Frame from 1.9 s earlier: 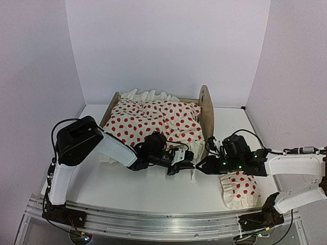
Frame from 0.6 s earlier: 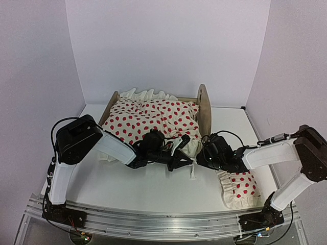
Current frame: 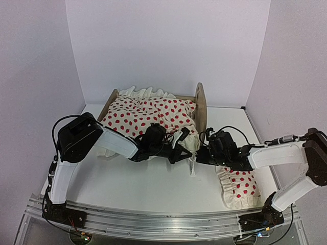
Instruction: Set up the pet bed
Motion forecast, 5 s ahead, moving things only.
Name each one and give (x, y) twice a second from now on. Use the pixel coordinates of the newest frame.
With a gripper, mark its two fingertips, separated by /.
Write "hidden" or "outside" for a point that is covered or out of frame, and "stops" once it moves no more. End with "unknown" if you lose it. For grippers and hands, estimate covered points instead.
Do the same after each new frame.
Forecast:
robot's left gripper: (190, 155)/(190, 155) (191, 157)/(192, 158) (193, 159)/(193, 160) (193, 160)/(193, 160) (193, 159)/(193, 160) (194, 158)/(194, 159) (194, 158)/(194, 159) (190, 157)/(193, 163) (189, 162)/(194, 172) (190, 166)/(190, 166) (169, 153)/(169, 153)
robot's right gripper: (196, 154)/(196, 154) (190, 156)/(190, 156) (188, 158)/(196, 157) (206, 159)/(212, 159) (202, 164)/(208, 161) (197, 157)/(203, 154) (200, 157)/(200, 157) (202, 159)/(202, 159) (200, 159)/(200, 159) (205, 157)/(205, 157) (213, 134)/(213, 134)

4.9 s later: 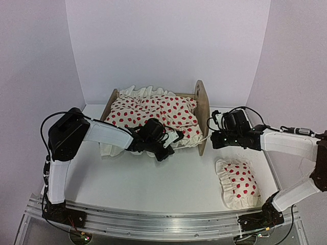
robot's left gripper: (173, 153)/(173, 153) (170, 154)/(171, 154) (172, 155)/(172, 156) (178, 165)/(178, 165) (180, 166)/(180, 168) (155, 143)/(156, 159) (111, 123)/(116, 138) (108, 130)/(108, 130) (108, 117)/(108, 117) (108, 119)/(108, 119) (106, 119)/(108, 130)
robot's right gripper: (212, 138)/(212, 138) (213, 116)/(213, 116) (213, 112)/(213, 112) (207, 157)/(207, 157) (197, 178)/(202, 178) (190, 150)/(199, 149) (180, 142)/(189, 143) (187, 140)/(187, 140) (189, 142)/(189, 142) (193, 135)/(193, 135) (192, 147)/(199, 147)

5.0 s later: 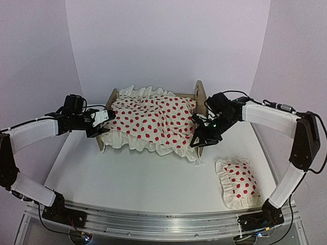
wooden pet bed frame: (155, 119) (156, 120) (156, 120) (156, 148) (146, 139) (147, 139) (153, 137) (163, 138) (163, 138) (159, 137) (149, 133)
large ruffled strawberry-print cushion: (151, 121) (151, 122) (151, 124) (154, 154) (146, 142) (147, 141) (155, 135) (168, 134) (168, 133) (162, 132) (156, 129)
robot's left gripper: (106, 119)/(108, 130) (99, 91)/(109, 99) (86, 91)/(97, 95) (91, 91)/(101, 95) (97, 103)/(105, 107) (94, 137)/(100, 141) (108, 144)/(111, 151) (130, 131)/(131, 141) (119, 75)/(129, 86) (118, 93)/(125, 99) (98, 109)/(106, 115)
robot's right gripper: (191, 146)/(199, 146) (203, 80)/(221, 86) (203, 101)/(205, 101) (197, 103)/(199, 102) (182, 94)/(197, 89) (205, 125)/(220, 128) (186, 123)/(199, 125) (200, 104)/(215, 107) (220, 120)/(235, 126) (214, 137)/(224, 142) (197, 113)/(208, 117)

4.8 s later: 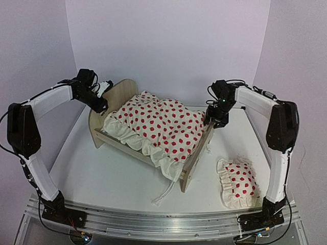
large ruffled strawberry-print cushion: (155, 129) (156, 128) (156, 128) (156, 126) (154, 120) (154, 121) (154, 121) (154, 121) (154, 121) (156, 118) (156, 119)
robot's left gripper: (102, 104)/(109, 109) (103, 96)/(110, 105) (153, 128)/(155, 144) (166, 137)/(166, 137) (151, 106)/(151, 106) (150, 108)/(151, 108) (151, 108)/(151, 109) (151, 110)/(151, 110) (149, 110)/(149, 110) (161, 119)/(161, 119) (160, 118)/(160, 119)
robot's right gripper: (204, 124)/(213, 128) (196, 109)/(208, 112) (208, 103)/(220, 106) (199, 134)/(208, 136) (203, 137)/(209, 138) (185, 157)/(191, 155) (181, 153)/(184, 152) (183, 153)/(185, 152) (190, 149)/(190, 149) (212, 112)/(212, 111) (213, 116)/(213, 116)

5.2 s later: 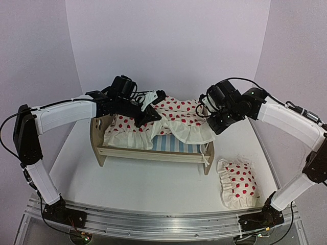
wooden pet bed frame: (150, 132) (150, 132) (150, 132) (150, 132) (150, 132) (150, 132) (151, 132) (153, 128) (152, 122) (152, 116) (150, 111)
large ruffled strawberry-print cushion: (156, 120) (156, 124) (156, 125) (157, 125) (158, 127) (158, 128) (159, 128) (160, 124) (158, 116) (156, 108) (154, 103)
robot's left gripper: (160, 118)/(160, 118) (160, 120)/(160, 120) (160, 121)/(160, 121) (160, 121)/(160, 121) (162, 127)/(162, 127) (162, 148)/(161, 162) (164, 153)/(164, 163) (174, 145)/(174, 147) (172, 127)/(173, 129) (175, 124)/(176, 125) (175, 116)/(176, 117)
robot's right gripper: (215, 124)/(215, 123) (212, 143)/(219, 139) (205, 168)/(217, 165) (202, 162)/(205, 162) (206, 180)/(206, 180) (205, 175)/(216, 176) (212, 165)/(223, 166) (219, 150)/(229, 152) (217, 135)/(222, 135) (196, 137)/(205, 134) (193, 117)/(205, 114)

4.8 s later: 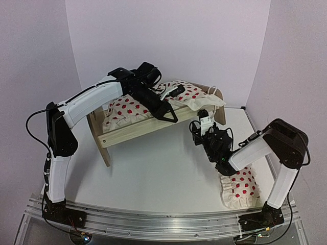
wooden pet bed frame: (152, 112) (148, 110) (145, 113) (143, 117) (143, 117) (143, 117) (143, 117) (143, 116) (143, 112) stops
large ruffled strawberry-print cushion: (155, 103) (151, 101) (148, 106) (147, 110) (147, 110) (147, 110) (147, 110) (147, 109) (148, 105) stops
robot's left gripper: (176, 119)/(177, 120) (172, 111)/(173, 112) (165, 126)/(166, 128) (163, 131)/(164, 133) (163, 131)/(164, 133) (163, 131)/(164, 133) (164, 131)/(164, 132) (164, 130)/(164, 132) (165, 122)/(166, 123) (166, 118)/(167, 119) (166, 118)/(167, 120)
robot's right gripper: (193, 123)/(205, 119) (195, 127)/(204, 122) (214, 107)/(225, 105) (209, 102)/(218, 102) (207, 105)/(214, 105) (206, 104)/(206, 104) (203, 107)/(206, 106) (198, 96)/(211, 94) (201, 168)/(209, 160) (187, 142)/(200, 134) (187, 128)/(200, 122)

